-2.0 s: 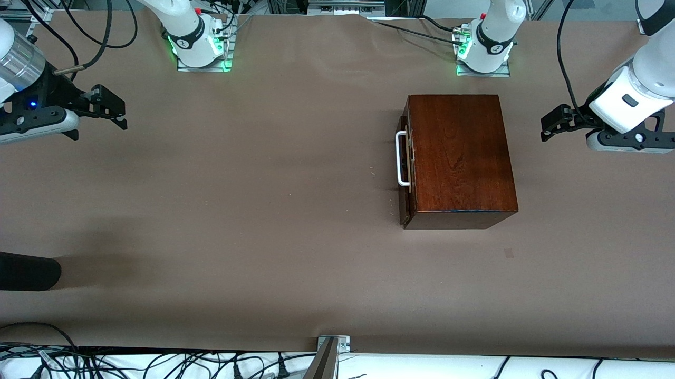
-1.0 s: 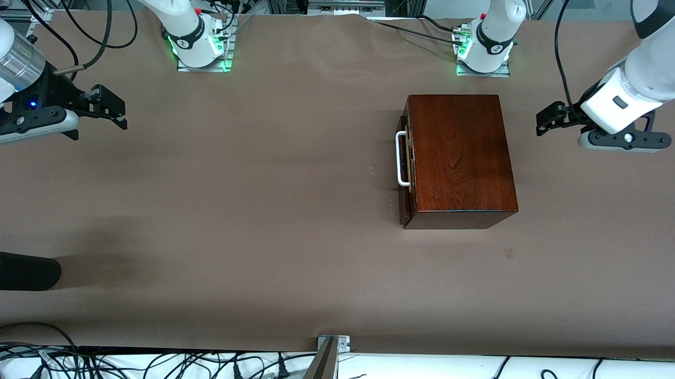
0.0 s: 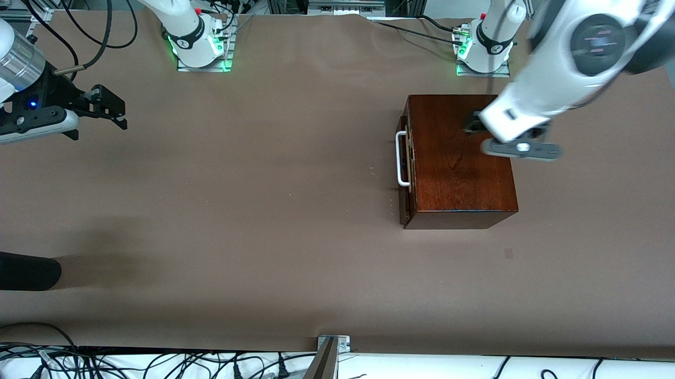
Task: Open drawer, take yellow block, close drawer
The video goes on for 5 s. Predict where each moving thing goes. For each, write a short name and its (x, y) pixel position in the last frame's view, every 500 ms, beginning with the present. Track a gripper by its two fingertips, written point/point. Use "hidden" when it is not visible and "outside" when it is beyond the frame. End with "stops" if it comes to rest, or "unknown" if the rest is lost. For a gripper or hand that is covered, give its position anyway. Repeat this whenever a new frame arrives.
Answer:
wooden drawer with white handle: (447, 161) (447, 161) (447, 161) (447, 161) (447, 161) (440, 161) (433, 161) (417, 161) (406, 161) stops
yellow block: hidden hidden hidden hidden hidden hidden (404, 140) (394, 140) (382, 140) stops
robot's left gripper: (470, 130)/(509, 135) (399, 144)/(434, 146) (377, 149)/(409, 147) (376, 151)/(406, 149) (376, 152)/(405, 151) (372, 152)/(400, 150) (359, 154)/(388, 154) (340, 155)/(368, 155) (327, 154)/(356, 154) (324, 151)/(353, 152) (361, 136)/(397, 138)

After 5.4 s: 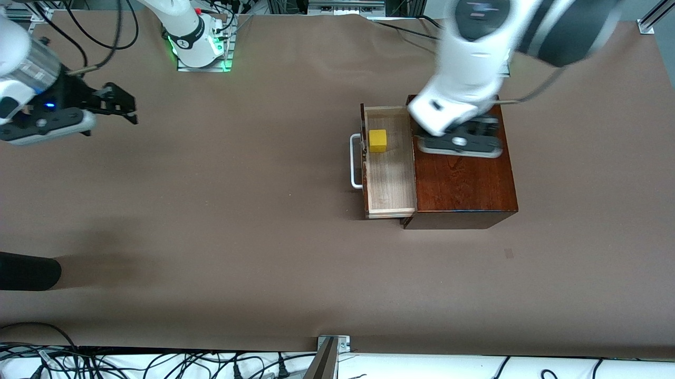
yellow block: (378, 140) (378, 140) (378, 140) (378, 140) (378, 140) (378, 140) (377, 139) (369, 136) (282, 176) (212, 204) (179, 195)
robot's left gripper: (431, 139)/(473, 143) (519, 147)/(561, 155) (542, 140)/(585, 145) (541, 140)/(584, 145) (555, 146)/(597, 148) (549, 145)/(592, 149) (548, 146)/(592, 150) (549, 146)/(593, 150) (549, 146)/(593, 150) (537, 141)/(580, 147) (455, 128)/(486, 150)
robot's right gripper: (92, 132)/(135, 121) (174, 130)/(209, 110) (299, 127)/(316, 98) (370, 138)/(374, 110) (376, 146)/(378, 120) (377, 153)/(378, 128) (377, 154)/(378, 139) (371, 144)/(374, 128) (267, 184)/(282, 167) (198, 210)/(217, 195) (167, 199)/(185, 192)

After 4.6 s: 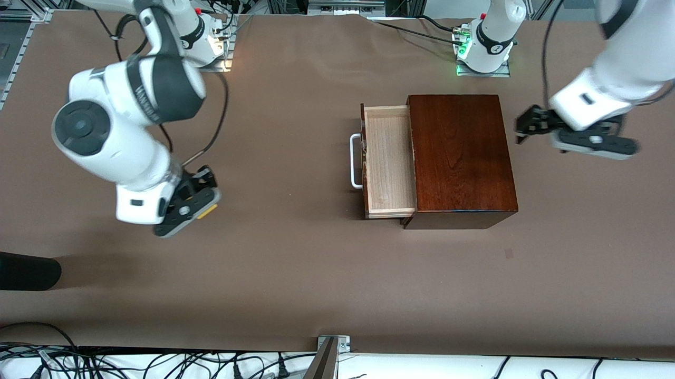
wooden drawer with white handle: (402, 161) (402, 161) (402, 161) (402, 161) (405, 161) (410, 161) (421, 161) (442, 161) (448, 161) stops
yellow block: (204, 206) (176, 193) (186, 186) (192, 182) stops
robot's left gripper: (521, 138)/(563, 147) (432, 123)/(461, 147) (338, 103)/(356, 132) (339, 139)/(337, 169) (348, 142)/(346, 171) (360, 141)/(357, 170) (373, 141)/(369, 170) (400, 147)/(398, 177) (400, 146)/(398, 177) (435, 134)/(443, 171) (514, 151)/(542, 183)
robot's right gripper: (188, 211)/(207, 197) (165, 198)/(184, 192) (179, 189)/(195, 186) (185, 183)/(200, 182) (187, 183)/(202, 182) (163, 188)/(192, 183) (116, 169)/(151, 159) (89, 141)/(129, 132) (86, 140)/(126, 132) (75, 143)/(118, 135) (65, 150)/(108, 145)

